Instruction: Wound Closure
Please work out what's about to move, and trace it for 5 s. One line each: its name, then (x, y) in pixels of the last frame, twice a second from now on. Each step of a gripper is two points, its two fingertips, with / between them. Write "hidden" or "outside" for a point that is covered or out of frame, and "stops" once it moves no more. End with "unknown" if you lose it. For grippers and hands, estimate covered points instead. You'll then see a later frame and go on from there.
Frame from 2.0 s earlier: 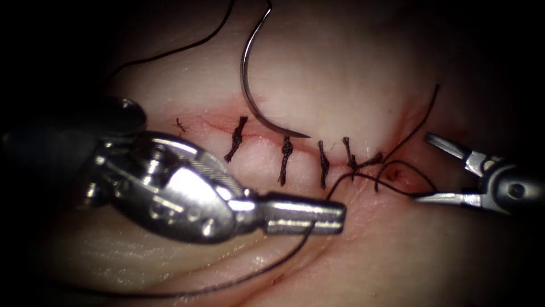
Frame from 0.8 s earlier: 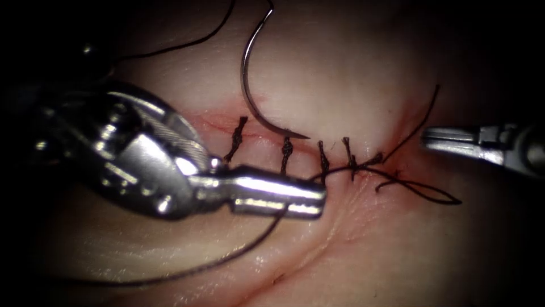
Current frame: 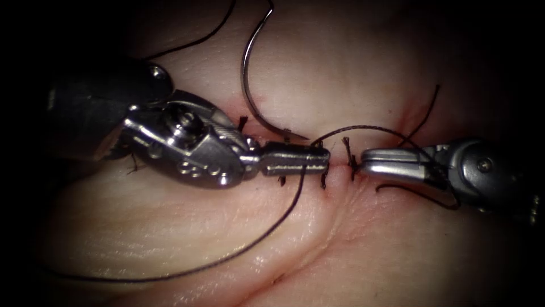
curved suture needle: (258, 82) (258, 82) (258, 82) (258, 82) (258, 82) (263, 81) (283, 78) (286, 106) (292, 231) (296, 256) (300, 256)
black suture thread: (247, 175) (245, 183) (238, 183) (237, 172) (235, 160) (237, 167) (248, 171) (254, 180) (266, 204) (264, 212) (270, 217)
left gripper: (330, 154)/(328, 167) (363, 185)/(359, 197) (400, 210)/(394, 223) (398, 156)/(393, 169) (396, 103)/(392, 116) (377, 129)/(373, 141) (387, 160)/(384, 171) (385, 172)/(381, 184) (349, 206)/(345, 221) (327, 218)/(319, 233) (329, 223)/(323, 234)
right gripper: (363, 156)/(362, 167) (372, 117)/(366, 142) (378, 90)/(359, 150) (362, 129)/(353, 180) (346, 167)/(348, 210) (362, 184)/(367, 215) (365, 174)/(378, 244) (372, 163)/(386, 231) (393, 126)/(402, 190) (400, 117)/(403, 178) (400, 121)/(400, 179)

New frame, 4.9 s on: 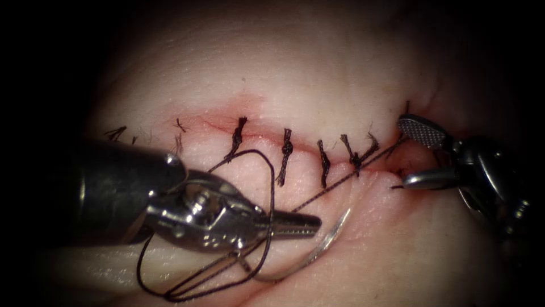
curved suture needle: (296, 256) (313, 258) (316, 258) (313, 253) (308, 240) (296, 207) (292, 162) (294, 108) (296, 53) (312, 19) (322, 10)
black suture thread: (266, 215) (290, 223) (314, 230) (319, 226) (313, 191) (302, 116) (313, 90) (339, 99) (364, 107) (379, 113) (375, 120)
left gripper: (321, 222)/(315, 232) (359, 229)/(353, 241) (383, 235)/(377, 247) (394, 223)/(388, 235) (391, 219)/(384, 231) outside outside outside outside outside outside
right gripper: (399, 121)/(401, 182) (404, 123)/(393, 166) (408, 114)/(386, 146) (404, 106)/(387, 125) (394, 119)/(388, 126) (393, 149)/(387, 156) (394, 172)/(387, 179) (395, 190)/(388, 196) (397, 208)/(389, 214) (395, 221)/(386, 227) (409, 229)/(380, 257)

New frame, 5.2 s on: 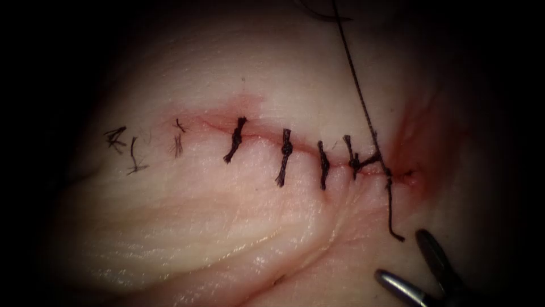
curved suture needle: (322, 10) (297, 21) (287, 67) (276, 112) (275, 145) (276, 174) (276, 171) (270, 155) (271, 145) (274, 145) (269, 157)
black suture thread: (370, 124) (318, 81) (298, 95) (277, 110) (277, 146) (283, 188) (264, 162) (271, 141) (273, 113) (266, 102) (245, 130)
left gripper: outside outside outside (237, 134)/(231, 153) (242, 201)/(236, 218) (250, 284)/(242, 298) (288, 142)/(284, 154) (296, 95)/(291, 108) (301, 53)/(297, 66) (284, 34)/(273, 84) (254, 43)/(233, 148)
right gripper: (421, 232)/(377, 274) (410, 228)/(404, 235) (396, 187)/(390, 197) (381, 146)/(375, 159) (315, 94)/(310, 107) (236, 39)/(232, 51) (351, 57)/(354, 71) (401, 153)/(407, 165) (391, 205)/(401, 221) (371, 196)/(389, 234) (391, 163)/(414, 228)

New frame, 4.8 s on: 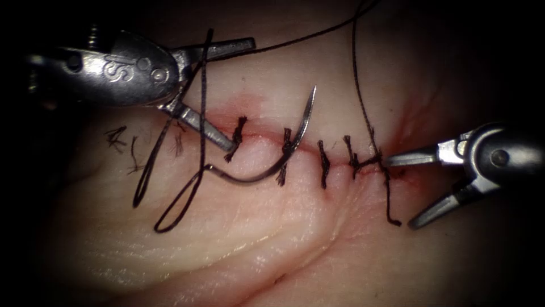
curved suture needle: (274, 153) (261, 164) (260, 167) (260, 168) (260, 168) (258, 164) (255, 159) (257, 145) (257, 150) (261, 174) (264, 190)
black suture thread: (255, 115) (230, 153) (219, 153) (217, 153) (217, 153) (219, 145) (221, 130) (247, 98) (279, 118) (289, 141) (288, 159)
left gripper: (254, 43)/(233, 148) outside outside (212, 14)/(241, 96) (198, 40)/(225, 118) (186, 56)/(203, 109) (183, 56)/(185, 69) (292, 0)/(295, 0) (329, 52)/(331, 66) (341, 108)/(344, 122) (348, 129)/(349, 140)
right gripper: (386, 160)/(410, 225) (399, 168)/(421, 232) (396, 169)/(417, 233) (389, 174)/(408, 235) (387, 183)/(402, 234) (390, 191)/(400, 223) (394, 197)/(399, 206) (399, 129)/(403, 200) (431, 159)/(442, 234) (379, 78)/(378, 89) (355, 62)/(357, 74)

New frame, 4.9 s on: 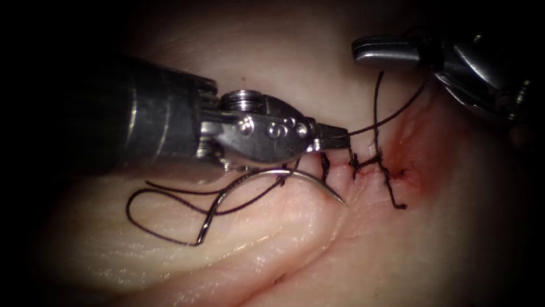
curved suture needle: (264, 189) (266, 194) (268, 196) (268, 197) (268, 197) (278, 218) (293, 250) (309, 283) (314, 291) (320, 279) (307, 265)
black suture thread: (288, 158) (289, 164) (291, 168) (294, 171) (297, 174) (312, 192) (335, 221) (357, 250) (362, 257) (403, 236) (362, 192)
left gripper: (347, 132)/(349, 144) (349, 115)/(350, 126) (350, 113)/(351, 124) (350, 122)/(350, 133) (349, 130)/(349, 141) outside outside outside outside outside (373, 177)/(370, 198)
right gripper: (353, 45)/(354, 57) (361, 129)/(366, 140) (369, 168)/(376, 179) (377, 179)/(384, 189) (384, 189)/(391, 199) (387, 180)/(394, 190) (386, 159)/(392, 167) (385, 137)/(391, 145) (380, 138)/(386, 148) (437, 88)/(450, 135) (460, 88)/(462, 113)

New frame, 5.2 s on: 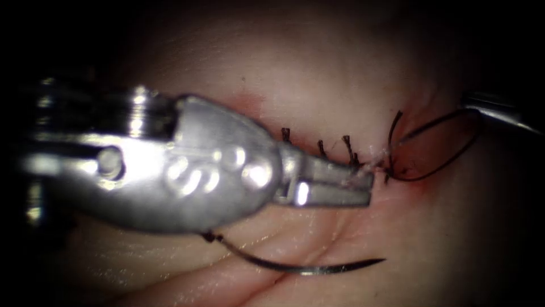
curved suture needle: (300, 260) (295, 248) (295, 246) (295, 243) (294, 240) stops
black suture thread: (336, 172) (307, 132) (316, 135) (325, 138) (332, 141) (317, 144) (319, 146) (327, 149) (323, 155) (317, 156) (313, 155)
left gripper: (373, 177)/(370, 198) (330, 61)/(330, 76) (336, 78)/(335, 93) (342, 96)/(341, 111) (349, 100)/(348, 113) (354, 87)/(354, 99) (371, 118)/(372, 128) (382, 153)/(385, 161) (384, 174)/(388, 180) stops
right gripper: (465, 95)/(461, 103) (389, 115)/(387, 126) (403, 98)/(400, 109) (418, 82)/(413, 92) (415, 85)/(410, 95) (368, 115)/(363, 125) (380, 89)/(373, 99) (402, 90)/(379, 108) (406, 107)/(371, 129) (394, 109)/(371, 123) (376, 112)/(370, 119)

